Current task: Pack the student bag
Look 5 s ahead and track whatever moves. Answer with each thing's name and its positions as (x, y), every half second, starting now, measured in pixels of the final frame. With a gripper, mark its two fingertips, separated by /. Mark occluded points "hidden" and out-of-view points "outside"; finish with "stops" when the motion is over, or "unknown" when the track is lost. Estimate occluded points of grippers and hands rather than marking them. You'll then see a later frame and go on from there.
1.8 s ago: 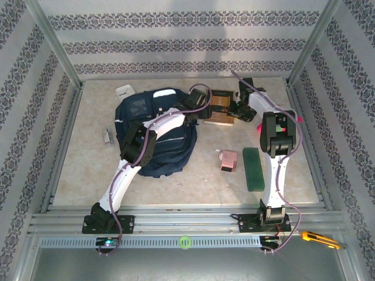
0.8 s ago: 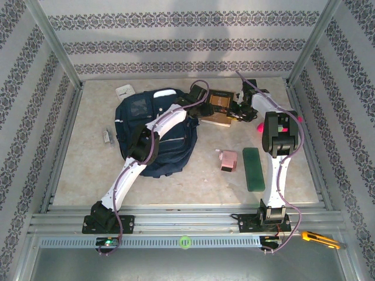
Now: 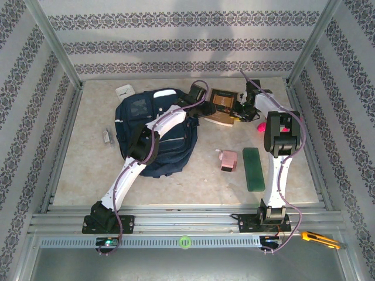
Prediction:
brown and black book: (222, 107) (222, 107) (219, 104) (213, 100) (212, 101) (212, 104) (210, 111) (202, 124) (195, 138) (190, 150) (188, 156)
robot's left gripper: (206, 112)/(213, 110) (210, 111)/(213, 110) (211, 106)/(213, 107) (196, 106)/(198, 108) (187, 118)/(189, 120) (189, 120)/(190, 122) (188, 117)/(189, 120) (187, 119)/(188, 122) (164, 126)/(174, 144) (162, 141)/(166, 164) (175, 151)/(176, 164)
robot's right gripper: (231, 117)/(234, 119) (231, 117)/(234, 119) (234, 107)/(240, 110) (239, 99)/(251, 100) (224, 119)/(235, 109) (215, 128)/(219, 113) (214, 130)/(214, 122) (217, 122)/(217, 121) (212, 139)/(214, 136) (205, 161)/(205, 158) (197, 160)/(197, 158)

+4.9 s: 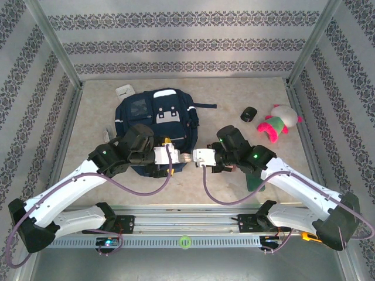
brown and black book: (186, 158) (192, 152) (196, 146) (200, 132) (206, 122) (212, 125) (212, 127) (213, 129) (225, 130) (213, 142) (189, 144)
navy blue backpack: (157, 132) (157, 132) (157, 132) (157, 132) (157, 132) (157, 132) (157, 132) (157, 131) (162, 134) (166, 134) (166, 134)
robot's left gripper: (171, 146)/(173, 169) (175, 158)/(175, 161) (174, 149)/(175, 152) (174, 142)/(175, 145) (153, 129)/(164, 147) (150, 138)/(159, 157) (159, 142)/(164, 155) (159, 142)/(165, 155) (163, 127)/(163, 127) (168, 117)/(168, 117) (169, 116)/(169, 117)
robot's right gripper: (199, 160)/(199, 157) (202, 156)/(204, 143) (211, 147)/(214, 133) (211, 143)/(211, 142) (221, 129)/(221, 129) (223, 134)/(223, 134) (223, 135)/(223, 135) (223, 136)/(224, 136) (232, 138)/(233, 138) (225, 148)/(225, 149) (196, 151)/(196, 152)

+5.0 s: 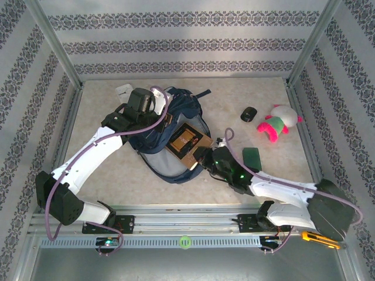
brown and black book: (187, 145) (178, 131) (182, 131) (183, 129) (171, 124) (168, 122) (169, 124) (171, 126) hidden hidden hidden
robot's left gripper: (169, 116)/(169, 116) (170, 116)/(170, 116) (166, 114)/(166, 114) (167, 114)/(168, 114) (170, 114)/(171, 114) (169, 113)/(170, 113) (169, 113)/(169, 113) (171, 122)/(172, 122) (185, 161)/(185, 161) (171, 134)/(182, 143) (142, 137)/(156, 138)
robot's right gripper: (195, 151)/(195, 152) (180, 137)/(181, 138) (189, 138)/(189, 139) (185, 136)/(185, 137) (169, 130)/(170, 131) (169, 128)/(172, 133) (177, 131)/(183, 141) (201, 128)/(208, 136) (218, 129)/(229, 134) (202, 145)/(214, 137) (182, 177)/(181, 162)

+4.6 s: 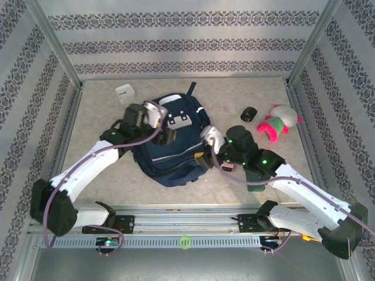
navy blue backpack: (171, 139) (171, 140) (171, 141) (171, 142) (171, 141) (173, 135) (179, 125) (184, 123) stops
robot's left gripper: (162, 126)/(174, 133) (140, 141)/(154, 141) (133, 146)/(147, 143) (133, 147)/(147, 144) (133, 146)/(147, 143) (134, 152)/(147, 149) (137, 155)/(148, 154) (149, 157)/(159, 160) (157, 154)/(165, 160) (161, 154)/(164, 157) (162, 155)/(162, 155)
robot's right gripper: (196, 155)/(205, 142) (178, 176)/(177, 161) (176, 178)/(174, 166) (182, 185)/(179, 172) (179, 181)/(178, 173) (187, 160)/(187, 160) (197, 139)/(197, 139) (203, 133)/(203, 133) stops

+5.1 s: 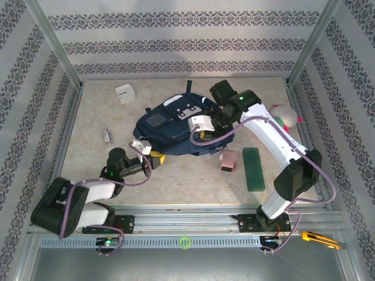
navy blue backpack: (183, 125) (175, 129) (170, 128) (175, 132) (177, 133) (179, 135) stops
robot's left gripper: (164, 155)/(164, 156) (174, 165)/(174, 166) (172, 158)/(178, 170) (159, 151)/(165, 170) (166, 159)/(166, 159) (171, 166)/(171, 166) (174, 167)/(174, 167) (174, 167)/(174, 167) (175, 167)/(175, 167) stops
robot's right gripper: (201, 136)/(201, 136) (189, 146)/(189, 146) (193, 144)/(193, 144) (199, 147)/(199, 147) (204, 143)/(204, 143) (210, 153)/(213, 142) (191, 163)/(198, 160) (181, 170)/(188, 172) (177, 167)/(186, 170) (190, 164)/(196, 165) (194, 164)/(194, 164)

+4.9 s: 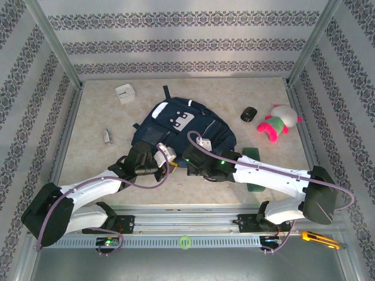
navy blue backpack: (182, 134) (182, 135) (183, 134) (182, 133) (182, 131) (182, 131) (180, 133) (177, 136) (176, 139) (175, 139) (171, 139)
robot's left gripper: (177, 164)/(177, 165) (178, 168)/(178, 168) (182, 168)/(182, 168) (183, 168)/(183, 168) (183, 166)/(183, 166) (182, 165)/(182, 165) (181, 164)/(181, 164) (177, 171)/(177, 171) (176, 174)/(176, 174) (177, 171)/(177, 172) (161, 160)/(161, 168)
robot's right gripper: (194, 164)/(194, 164) (195, 164)/(196, 164) (188, 169)/(197, 169) (187, 165)/(196, 165) (193, 160)/(197, 160) (195, 158)/(195, 158) (204, 157)/(204, 157) (222, 157)/(229, 158) (194, 158)/(206, 155) (203, 155)/(216, 155) (196, 152)/(207, 152)

